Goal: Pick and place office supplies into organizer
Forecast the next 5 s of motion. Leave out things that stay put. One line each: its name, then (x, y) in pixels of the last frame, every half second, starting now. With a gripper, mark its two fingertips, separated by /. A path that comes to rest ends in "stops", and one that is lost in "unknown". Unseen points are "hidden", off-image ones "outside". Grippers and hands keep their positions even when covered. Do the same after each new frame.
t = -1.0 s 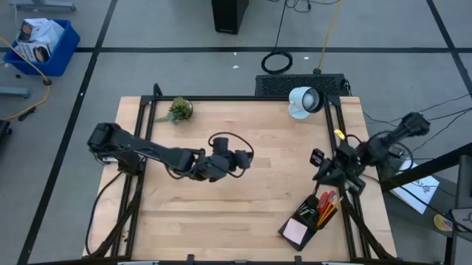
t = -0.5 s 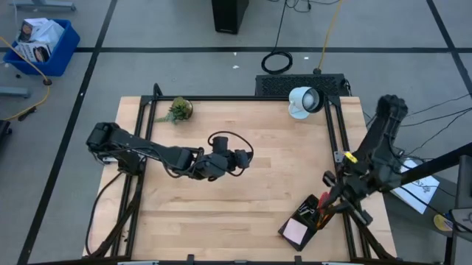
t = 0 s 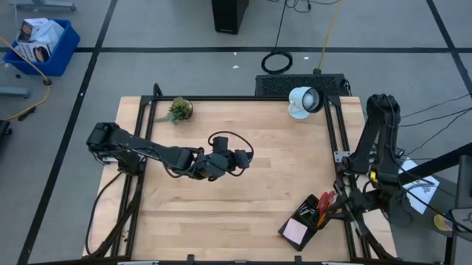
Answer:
robot's left gripper: (251, 153)/(253, 152) (251, 152)/(253, 152) (251, 152)/(253, 152) (250, 153)/(253, 153) (258, 165)/(260, 166) (271, 164)/(272, 167) (273, 163)/(272, 167) (251, 163)/(251, 166) (226, 152)/(225, 156) (211, 152)/(211, 156) (199, 153)/(198, 156)
robot's right gripper: (325, 216)/(324, 214) (318, 214)/(318, 211) (316, 219)/(315, 214) (328, 234)/(322, 224) (334, 200)/(330, 197) (315, 170)/(314, 168) (295, 171)/(295, 169) (294, 170)/(293, 168) (299, 160)/(298, 158) (306, 156)/(305, 154) (310, 152)/(309, 149)

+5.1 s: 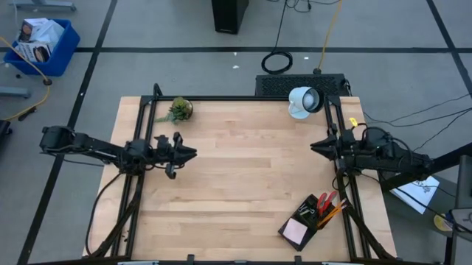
robot's left gripper: (198, 152)/(197, 155) (190, 150)/(189, 154) (182, 150)/(181, 153) stops
robot's right gripper: (311, 148)/(311, 146) (309, 147)/(309, 145) (314, 145)/(314, 143) (298, 154)/(297, 152) (295, 157)/(294, 155) stops

